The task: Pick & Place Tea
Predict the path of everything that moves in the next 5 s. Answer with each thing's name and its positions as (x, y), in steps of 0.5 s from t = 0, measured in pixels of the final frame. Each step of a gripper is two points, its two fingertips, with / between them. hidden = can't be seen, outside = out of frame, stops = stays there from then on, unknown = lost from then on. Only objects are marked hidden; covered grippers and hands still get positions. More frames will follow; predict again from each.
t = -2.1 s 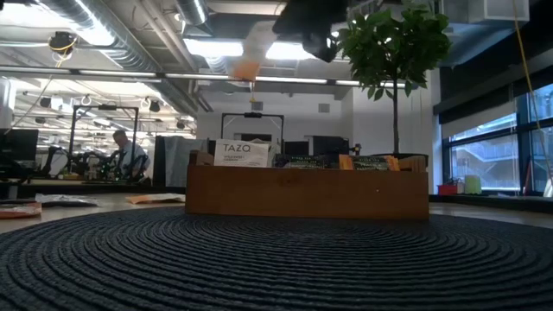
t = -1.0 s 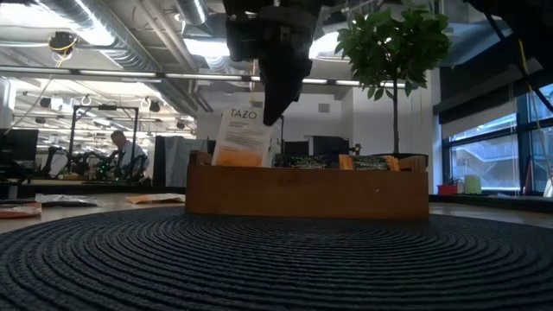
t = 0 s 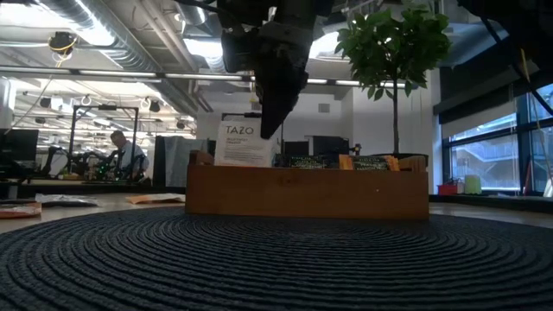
white and orange Tazo tea packet: (243, 155) (240, 160) (240, 175) stops
white and orange Tazo tea packet: hidden hidden hidden hidden hidden hidden hidden hidden (9, 233) (9, 231) (10, 213)
robot's right gripper: (266, 138)/(266, 139) (260, 137)/(260, 138) (260, 136)/(261, 140) (259, 90)/(261, 97) (240, 81)/(243, 89) (233, 71)/(236, 80) (211, 39)/(215, 52) (171, 61)/(179, 78) (147, 79)/(160, 99) (113, 50)/(130, 77) (100, 72)/(124, 104)

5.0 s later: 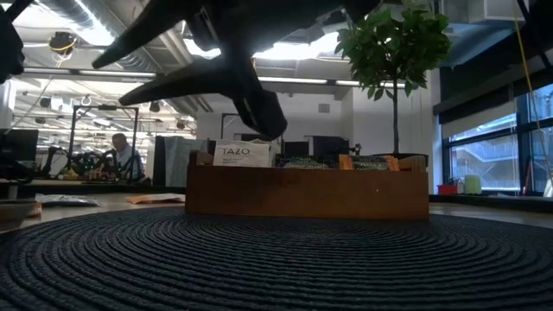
white and orange Tazo tea packet: (10, 213) (34, 210) (43, 210) (43, 207) (39, 206) (128, 73) (251, 93) (249, 147) (245, 154) (243, 172) (243, 176)
robot's left gripper: outside outside outside outside outside outside (101, 43)/(89, 15) (124, 46)/(118, 21) (137, 47)/(134, 26) (141, 48)/(139, 26) (39, 137)/(46, 131)
robot's right gripper: (100, 72)/(124, 104) (70, 78)/(133, 154) (52, 145)/(111, 209) (62, 172)/(98, 211) (86, 191)/(88, 193) (165, 45)/(165, 46) (270, 76)/(270, 76) (267, 125)/(267, 125) (266, 135)/(266, 135) (265, 134)/(267, 137) (251, 89)/(254, 98)

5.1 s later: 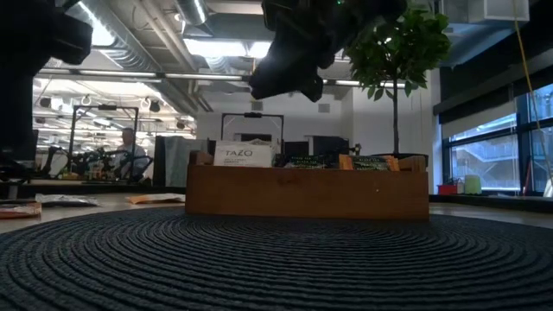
orange peach tea packet: (16, 210) (15, 211) (4, 221) hidden hidden hidden hidden hidden (62, 230) (68, 227) (89, 229)
round dark woven placemat: (281, 257) (281, 257) (281, 257) (281, 257) (281, 257) (281, 257) (284, 257) (288, 257) stops
robot's left gripper: (20, 145)/(26, 141) outside outside outside outside outside outside outside (29, 229)/outside (46, 223)/(6, 229) (85, 223)/(54, 229)
robot's right gripper: (251, 87)/(254, 97) (244, 71)/(248, 83) (220, 47)/(227, 63) (141, 53)/(152, 76) (130, 42)/(137, 58) outside/(112, 7) (138, 73)/(156, 103) (130, 66)/(171, 132) (124, 153)/(170, 210) (127, 185)/(166, 229) (130, 188)/(165, 229)

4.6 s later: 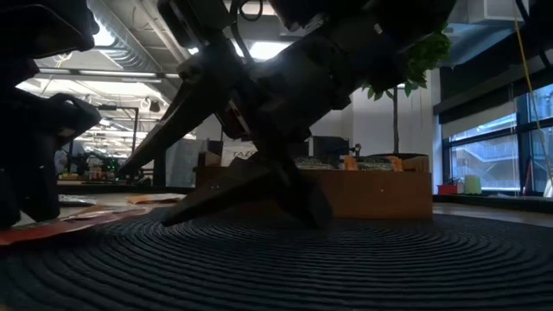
white and orange Tazo tea packet: (249, 177) (246, 177) hidden hidden (237, 176) hidden hidden hidden (248, 177) (252, 177) (253, 177)
orange peach tea packet: (69, 226) (93, 230) (93, 228) (93, 230) (97, 229) (98, 228) (98, 227) (101, 228) (106, 229) stops
wooden tea box: (314, 189) (309, 189) (300, 189) (297, 189) (297, 189) (300, 189) (306, 189) (307, 189) (311, 190) (316, 190) (319, 190)
round dark woven placemat: (291, 257) (292, 257) (290, 257) (289, 257) (289, 257) (291, 257) (294, 257) (295, 257) (298, 257) (303, 257) (306, 257)
robot's left gripper: (54, 219)/(17, 225) (87, 225)/(56, 231) (89, 225)/(61, 231) (86, 227)/(57, 232) (86, 228)/(57, 233) (86, 228)/(57, 234) (86, 229)/(56, 234) (85, 229)/(55, 234) (84, 229)/(54, 234) (87, 228)/(57, 233) (90, 226)/(63, 231)
robot's right gripper: (127, 187)/(165, 230) (131, 191)/(165, 231) (146, 210)/(160, 225) (141, 204)/(159, 225) (132, 195)/(168, 236) (149, 215)/(185, 252) (168, 234)/(171, 238) (162, 227)/(167, 233) (143, 206)/(177, 244) (174, 238)/(205, 268) (186, 251)/(195, 259)

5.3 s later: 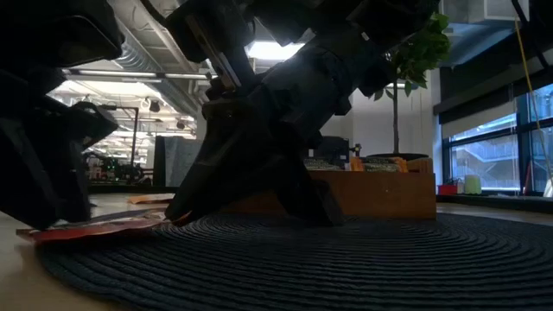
orange peach tea packet: (102, 227) (171, 154) (315, 79) (375, 108) (377, 133) (378, 159) (379, 166) (381, 172) (383, 179) stops
robot's left gripper: (81, 222)/(51, 225) (41, 151)/(6, 140) (91, 136)/(73, 126) (159, 147)/(155, 141) (183, 151)/(184, 147) (192, 153)/(196, 149) (193, 153)/(196, 149) (193, 153)/(196, 150) (188, 149)/(194, 144) (112, 110)/(120, 105) (79, 151)/(90, 150)
robot's right gripper: (182, 243)/(183, 244) (175, 98)/(175, 99) (376, 61)/(376, 61) (408, 117)/(407, 117) (396, 139)/(396, 139) (395, 139)/(394, 139) (406, 159)/(406, 159) (404, 159)/(403, 160) (407, 145)/(402, 148) (369, 124)/(369, 130) (332, 95)/(334, 105)

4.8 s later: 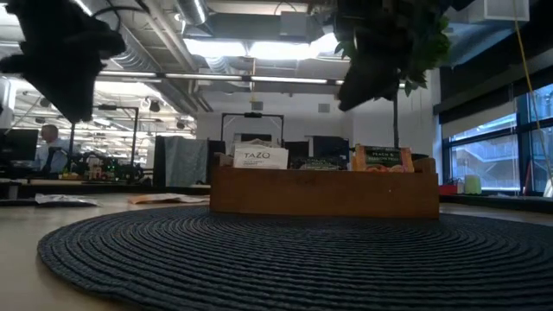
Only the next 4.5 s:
dark glossy tea packet: (67, 200) (69, 203) (71, 206) (73, 209) (30, 232) (5, 246) hidden hidden hidden (5, 221)
robot's left gripper: (77, 122)/(87, 121) (91, 183)/(102, 180) (84, 199)/(93, 197) (87, 213)/(94, 206) outside outside outside outside outside outside
robot's right gripper: (340, 102)/(341, 111) (331, 93)/(333, 103) (330, 92)/(332, 103) (329, 93)/(331, 103) (314, 91)/(320, 102) (281, 11)/(284, 34) (216, 16)/(222, 45) outside (28, 21)/(59, 62) outside/(67, 200)

